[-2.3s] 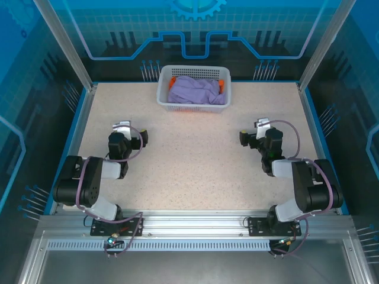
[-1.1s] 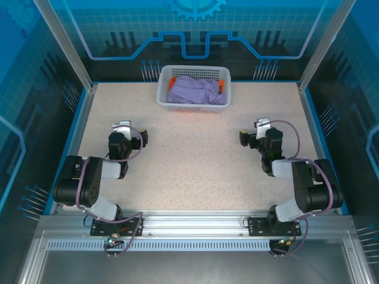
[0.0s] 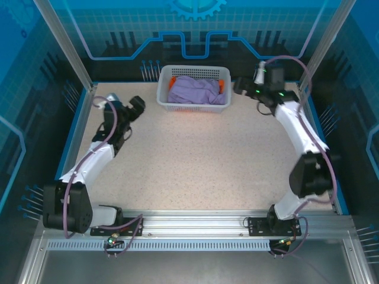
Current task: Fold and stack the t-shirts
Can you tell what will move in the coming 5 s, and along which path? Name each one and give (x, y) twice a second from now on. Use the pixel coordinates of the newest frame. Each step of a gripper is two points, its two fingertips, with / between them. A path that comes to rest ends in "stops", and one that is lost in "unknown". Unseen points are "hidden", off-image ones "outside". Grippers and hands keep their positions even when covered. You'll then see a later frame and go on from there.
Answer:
purple t-shirt: (196, 92) (196, 92) (196, 92) (197, 85) (203, 117) (206, 137) (212, 141) (216, 135) (209, 136) (207, 139) (209, 136)
white plastic basket: (194, 89) (194, 89) (194, 89) (194, 89) (195, 89) (195, 89) (192, 89) (159, 95) (107, 104) (97, 97) (97, 95)
orange t-shirt: (196, 93) (196, 93) (196, 93) (196, 93) (196, 93) (196, 93) (191, 93) (159, 100) (113, 107) (102, 100) (101, 99)
robot's left gripper: (124, 113)/(138, 100) (159, 140)/(176, 131) (156, 141)/(174, 133) (154, 130)/(172, 122) (139, 119)/(157, 108) (148, 104)/(162, 96) (157, 102)/(162, 100) (138, 116)/(141, 114) (104, 139)/(104, 136) (102, 129)/(102, 126) (104, 132)/(104, 116)
robot's right gripper: (237, 85)/(255, 90) (196, 98)/(209, 100) (202, 95)/(202, 95) (203, 56)/(203, 56) (217, 61)/(217, 61) (214, 118)/(214, 118) (231, 131)/(231, 131) (245, 96)/(245, 96) (231, 102)/(232, 102) (228, 107)/(228, 107) (229, 107)/(229, 107)

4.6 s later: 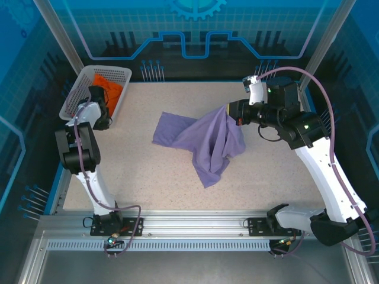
purple t-shirt: (207, 139) (210, 135) (213, 131) (215, 134) (215, 136) (215, 135) (201, 114) (200, 101) (194, 96) (195, 103) (202, 114)
robot's left gripper: (102, 127)/(102, 123) (103, 132)/(104, 114) (141, 117)/(157, 102) (160, 149)/(177, 141) (164, 146)/(173, 141) (166, 137)/(166, 137) (142, 85)/(143, 85) (131, 58)/(132, 58) (114, 26)/(114, 26) (158, 63)/(175, 55) (158, 123)/(174, 116)
robot's right gripper: (228, 107)/(228, 107) (229, 104)/(229, 104) (234, 82)/(234, 82) (252, 112)/(268, 121) (232, 155)/(242, 160) (222, 154)/(222, 154) (241, 104)/(241, 104) (251, 74)/(251, 74) (254, 70)/(254, 70) (257, 88)/(270, 96) (251, 120)/(264, 128)

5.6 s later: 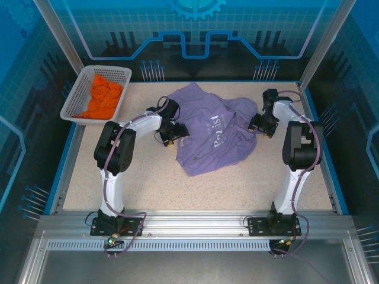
purple t-shirt: (211, 127) (211, 127) (211, 127) (214, 125) (216, 122) (214, 121) (206, 122) (198, 123) (195, 123) stops
robot's left gripper: (174, 144)/(186, 138) (174, 143)/(175, 143) (174, 142)/(181, 139) (172, 141)/(183, 135) (178, 137)/(188, 132) (179, 133)/(179, 133) (150, 124)/(150, 124) (143, 113)/(151, 109) (138, 126)/(151, 118) (146, 157)/(157, 148) (149, 158)/(156, 151)
robot's right gripper: (252, 131)/(263, 135) (259, 128)/(260, 128) (262, 107)/(262, 107) (264, 82)/(264, 82) (270, 62)/(270, 62) (271, 59)/(271, 59) (262, 57)/(262, 57) (250, 67)/(257, 70) (245, 79)/(254, 87) (211, 115)/(219, 120) (206, 125)/(212, 129)

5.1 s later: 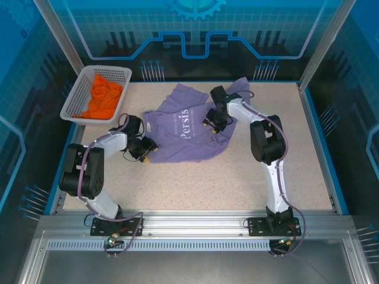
purple t-shirt: (195, 123) (195, 123) (197, 123) (203, 126) (208, 130) (214, 133) (215, 135) stops
robot's left gripper: (149, 157)/(156, 150) (150, 155)/(154, 152) (150, 144)/(150, 144) (146, 142)/(146, 142) (138, 145)/(146, 138) (148, 164)/(155, 155) (158, 159)/(161, 155) (161, 142)/(161, 142) (164, 136)/(168, 132) (159, 139)/(162, 136) (174, 157)/(178, 152)
robot's right gripper: (206, 126)/(211, 130) (208, 127)/(208, 127) (231, 121)/(231, 121) (266, 163)/(266, 163) (268, 178)/(268, 178) (267, 172)/(273, 178) (244, 149)/(257, 155) (178, 154)/(189, 152) (180, 152)/(182, 152) (186, 147)/(186, 147) (186, 146)/(186, 146)

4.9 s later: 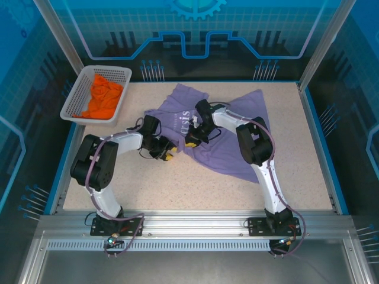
purple t-shirt: (217, 133) (217, 133) (217, 133) (216, 134) (211, 136) (210, 138) (209, 138) (208, 139) (204, 142) (204, 139) (205, 135)
robot's left gripper: (172, 156)/(176, 151) (177, 155)/(179, 151) (179, 152)/(179, 152) (171, 153)/(171, 152) (156, 171)/(156, 171) (145, 174)/(145, 174) (142, 176)/(142, 176) (140, 178)/(140, 178) (136, 191)/(137, 191) (139, 200)/(139, 200) (148, 150)/(148, 150)
robot's right gripper: (186, 146)/(186, 146) (186, 147)/(186, 147) (186, 147)/(186, 147) (183, 142)/(192, 146) (232, 147)/(243, 155) (268, 177)/(275, 185) (268, 183)/(272, 189) (269, 185)/(270, 186) (274, 176)/(274, 176) (278, 180)/(278, 180) (278, 153)/(279, 153)

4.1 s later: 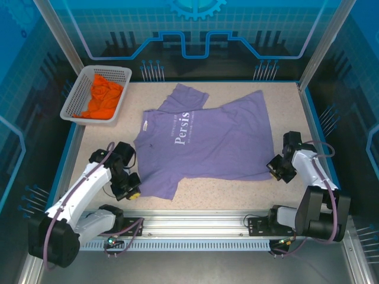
purple t-shirt: (203, 142) (205, 139) (205, 133) (205, 128) (205, 128) (205, 128) (205, 128) (205, 131) (204, 143) (203, 154) (203, 155)
robot's left gripper: (137, 196)/(137, 196) (140, 194)/(140, 194) (150, 141)/(150, 141) (154, 125)/(154, 125) (151, 117)/(159, 110) (145, 160)/(157, 150) (146, 162)/(154, 156) (144, 159)/(144, 159) (136, 178)/(136, 177) (126, 188)/(133, 182) (138, 166)/(142, 162)
robot's right gripper: (274, 176)/(274, 176) (279, 179)/(279, 179) (277, 147)/(277, 147) (271, 137)/(271, 137) (270, 135)/(277, 139) (257, 140)/(265, 147) (252, 148)/(258, 153) (253, 151)/(259, 157) (250, 169)/(257, 177) (250, 178)/(259, 188) (236, 154)/(245, 159)

